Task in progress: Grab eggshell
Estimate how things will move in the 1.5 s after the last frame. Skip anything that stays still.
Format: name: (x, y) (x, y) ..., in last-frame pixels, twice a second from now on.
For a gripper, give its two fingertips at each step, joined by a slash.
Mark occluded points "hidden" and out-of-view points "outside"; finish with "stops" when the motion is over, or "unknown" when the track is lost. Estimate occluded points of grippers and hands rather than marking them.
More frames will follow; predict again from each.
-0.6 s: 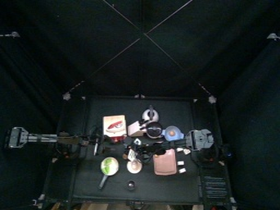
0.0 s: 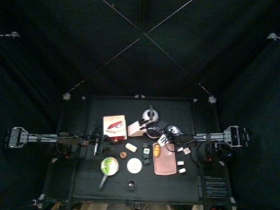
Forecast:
robot's right gripper: (159, 137)/(164, 132) (168, 135)/(175, 130) stops

